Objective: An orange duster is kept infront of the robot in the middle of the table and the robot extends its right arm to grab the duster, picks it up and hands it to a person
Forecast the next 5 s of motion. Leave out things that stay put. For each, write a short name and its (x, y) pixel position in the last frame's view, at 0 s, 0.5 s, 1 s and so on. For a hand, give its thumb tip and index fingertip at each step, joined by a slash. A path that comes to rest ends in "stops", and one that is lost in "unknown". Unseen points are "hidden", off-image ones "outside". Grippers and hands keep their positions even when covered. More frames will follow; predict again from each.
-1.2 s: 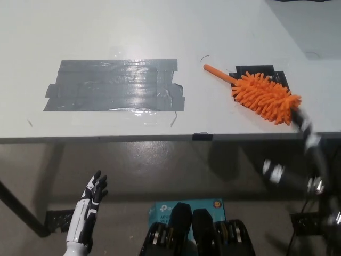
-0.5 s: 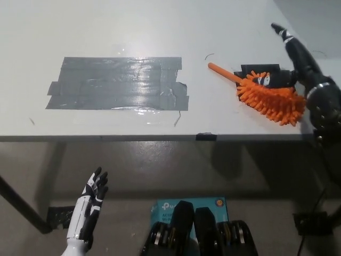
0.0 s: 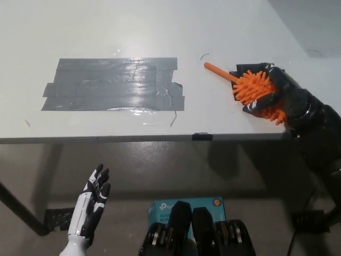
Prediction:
orange duster: (259, 95) (260, 89) (265, 84) (268, 87) (263, 91) (234, 85) (219, 70) (213, 63) (212, 60) (212, 55) hidden
left robot hand: (108, 184)/(101, 164) (108, 180)/(102, 160) (109, 177)/(102, 156) (111, 176)/(103, 155) (113, 176)/(103, 154) (113, 172)/(102, 149) (111, 167)/(101, 145) (110, 164)/(100, 141) (111, 160)/(100, 137) (110, 158)/(100, 135) (111, 156)/(100, 133)
right robot hand: (244, 109)/(264, 65) (251, 99)/(270, 65) (262, 91)/(271, 64) (264, 88)/(270, 68) (258, 85)/(262, 73) (233, 75)/(232, 71) (219, 60)/(217, 56) (214, 52)/(210, 48) (214, 49)/(208, 44) (216, 36)/(206, 31) (246, 39)/(235, 27)

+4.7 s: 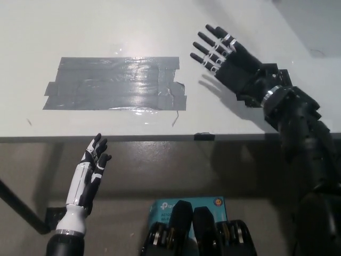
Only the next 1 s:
right robot hand: (217, 28)/(207, 26) (265, 47)/(254, 28) (284, 111)/(281, 96)

